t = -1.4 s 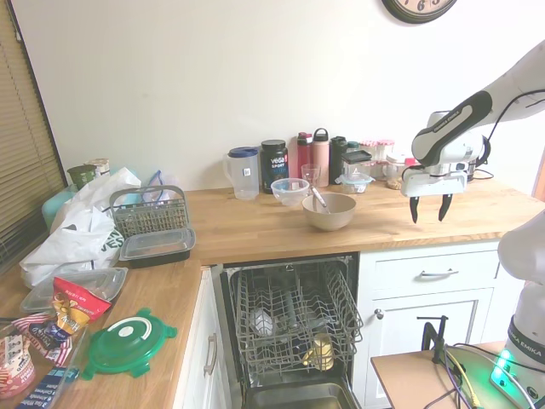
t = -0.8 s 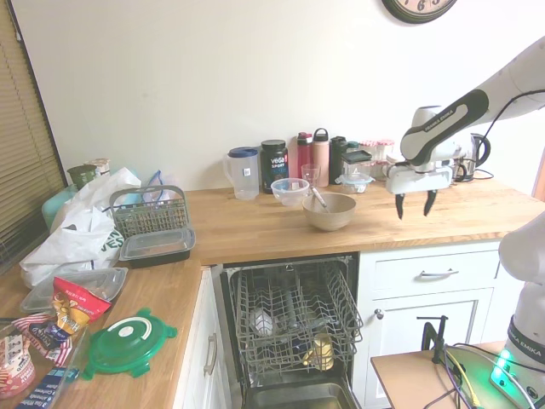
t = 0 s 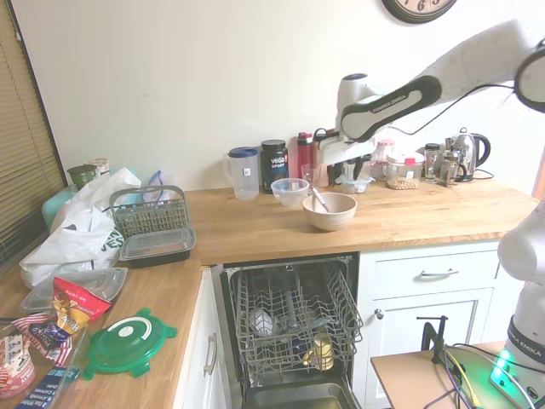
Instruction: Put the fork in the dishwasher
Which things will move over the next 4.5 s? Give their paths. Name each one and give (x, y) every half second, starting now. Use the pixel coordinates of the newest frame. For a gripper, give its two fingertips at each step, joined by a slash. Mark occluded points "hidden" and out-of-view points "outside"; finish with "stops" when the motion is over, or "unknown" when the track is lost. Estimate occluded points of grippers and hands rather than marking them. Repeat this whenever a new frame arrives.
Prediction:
silver metal fork: (322, 203) (322, 203) (322, 203) (322, 203) (322, 203) (324, 196) (319, 191) (308, 232) (296, 285) (289, 298)
gripper: (350, 183)/(330, 190) (330, 203)/(311, 209) (329, 202)/(311, 207) (326, 204)/(315, 207) (322, 207)/(318, 209) (320, 200)/(319, 200) (318, 176)/(317, 176) (298, 238)/(298, 238) (289, 302)/(288, 302) (280, 295)/(278, 299)

